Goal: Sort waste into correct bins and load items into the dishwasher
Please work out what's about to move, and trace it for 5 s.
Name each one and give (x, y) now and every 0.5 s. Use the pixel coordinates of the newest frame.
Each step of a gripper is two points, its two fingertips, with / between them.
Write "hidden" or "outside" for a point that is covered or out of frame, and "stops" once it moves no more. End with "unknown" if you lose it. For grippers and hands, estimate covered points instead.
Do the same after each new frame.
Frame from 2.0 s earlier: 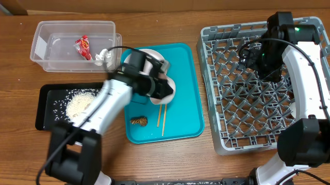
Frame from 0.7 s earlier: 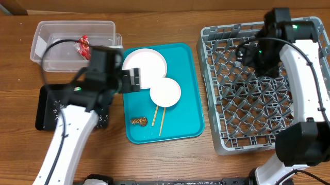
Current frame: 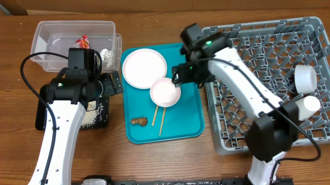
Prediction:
small pink bowl: (165, 92) (165, 92) (165, 92) (164, 94) (220, 30) (283, 18) (299, 38) hidden hidden (256, 57) (256, 57)
robot's right gripper: (175, 86)/(197, 82) (173, 93)/(187, 91) (179, 93)/(180, 92) (180, 93)/(180, 93) (227, 27)/(227, 27) (315, 28)/(315, 28) (296, 54)/(296, 54) (272, 58)/(274, 59) (255, 67)/(265, 70) (201, 42)/(218, 46) (161, 62)/(176, 61)

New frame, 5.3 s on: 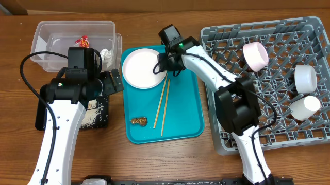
pink plate: (144, 68) (145, 70) (145, 72) (188, 35) (219, 26) (243, 36) (243, 33) (243, 39) (237, 49) (236, 58) (236, 59)
robot's right gripper: (162, 67)/(172, 66) (164, 67)/(169, 67) (167, 69)/(167, 69) (197, 33)/(197, 33) (274, 29)/(274, 29) (266, 42)/(266, 42) (261, 37)/(261, 37) (261, 41)/(261, 41) (250, 49)/(251, 49) (241, 44)/(253, 46) (188, 59)/(208, 60)

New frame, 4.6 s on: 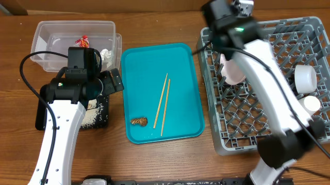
wooden chopstick: (166, 107) (166, 107) (168, 108) (171, 108) (174, 109) (177, 107) (181, 102) (213, 90) (222, 93) hidden hidden
robot's left gripper: (93, 90)/(119, 81) (93, 91)/(119, 81) (91, 92)/(117, 82) (70, 101)/(95, 87) stops
robot's right gripper: (230, 36)/(248, 39) (180, 74)/(198, 74) (164, 101)/(181, 101) (166, 104)/(181, 105) (173, 106)/(179, 106) (176, 106)/(176, 106) (182, 98)/(182, 98) (220, 80)/(220, 80) (220, 89)/(220, 89) (219, 90)/(219, 90) (215, 89)/(225, 88)

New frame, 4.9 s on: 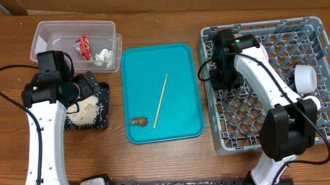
wooden chopstick: (160, 101) (160, 101) (160, 101) (160, 101) (163, 100) (177, 91) (210, 78) (221, 84) (221, 90) stops
robot's right gripper: (215, 90)/(225, 89) (191, 59)/(204, 57) (152, 93)/(166, 91) (159, 106)/(164, 106) (161, 106)/(162, 106) (180, 95)/(180, 95) (218, 78)/(218, 78) (222, 90)/(222, 90) (221, 93)/(222, 93) (219, 93)/(223, 92) (218, 82)/(222, 81)

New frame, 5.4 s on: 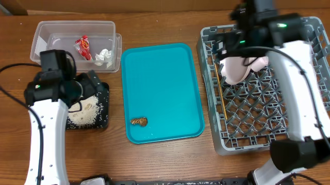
brown food scrap: (139, 121) (139, 121) (139, 121) (139, 121) (139, 120) (140, 118) hidden hidden hidden (60, 112) (59, 114)
robot's left gripper: (77, 98)/(100, 84) (118, 110)/(143, 106) (129, 121)/(154, 121) (138, 128)/(159, 116) (138, 127)/(154, 112) (136, 118)/(139, 115) (136, 109)/(137, 109) (108, 95)/(108, 95) (59, 101)/(60, 101) (55, 112)/(56, 110) (52, 114)/(55, 109)
robot's right gripper: (217, 50)/(244, 50) (272, 49)/(295, 65) (266, 53)/(288, 67) (265, 53)/(288, 68) (265, 54)/(288, 69) stops

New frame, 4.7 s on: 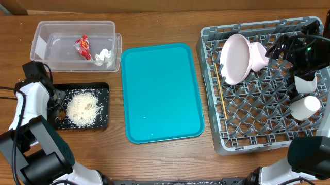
brown food scrap: (60, 112) hidden hidden hidden (52, 106) stops
robot's left gripper: (55, 112)/(56, 109) (50, 117)/(57, 106) (55, 75)/(70, 60) (103, 89)/(126, 88) (99, 102)/(122, 100) (80, 118)/(111, 115) (72, 121)/(105, 117) (73, 130)/(106, 125) stops
robot's right gripper: (266, 56)/(289, 70) (265, 56)/(289, 71) (265, 44)/(287, 57) (241, 58)/(268, 65) (244, 69)/(270, 76) (247, 84)/(275, 88) (246, 95)/(274, 99) (243, 95)/(270, 99) (241, 104)/(267, 109) (242, 115)/(270, 118) (241, 100)/(268, 99)

